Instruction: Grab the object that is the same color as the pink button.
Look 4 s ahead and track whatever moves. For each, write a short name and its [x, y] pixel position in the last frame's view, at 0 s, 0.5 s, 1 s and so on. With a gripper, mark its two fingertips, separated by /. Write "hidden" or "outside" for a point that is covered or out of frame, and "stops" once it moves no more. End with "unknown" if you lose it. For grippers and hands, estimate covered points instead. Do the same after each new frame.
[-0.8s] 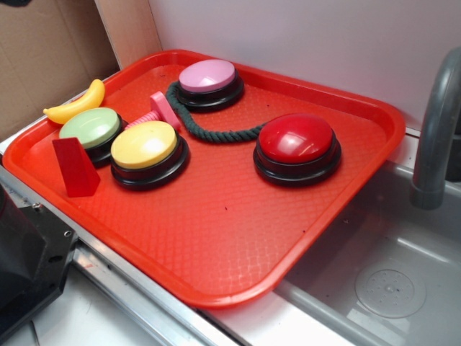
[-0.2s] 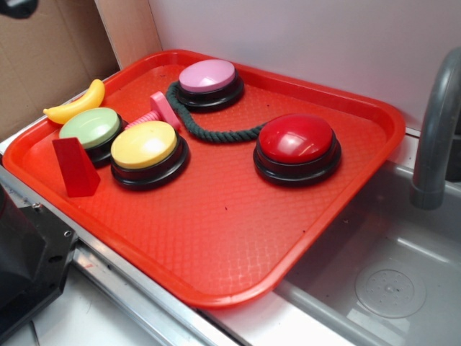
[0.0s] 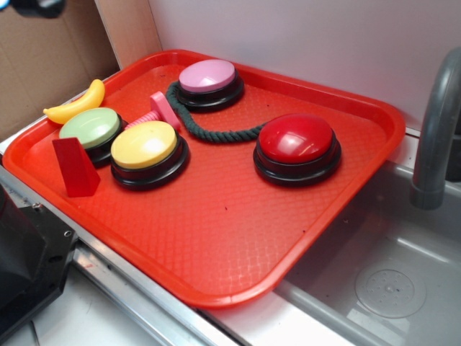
pink toy bolt: [158, 115] [158, 115] [158, 115] [158, 115] [161, 115] [163, 118] [161, 112] [125, 73] [104, 49]
robot's right gripper: [7, 11]/[52, 16] [67, 43]/[124, 35] [113, 82]/[168, 74] [140, 109]/[191, 104] [152, 112]/[195, 107] [162, 115]/[185, 113] [158, 105]/[181, 102] [134, 59]/[159, 57] [96, 36]/[119, 39]

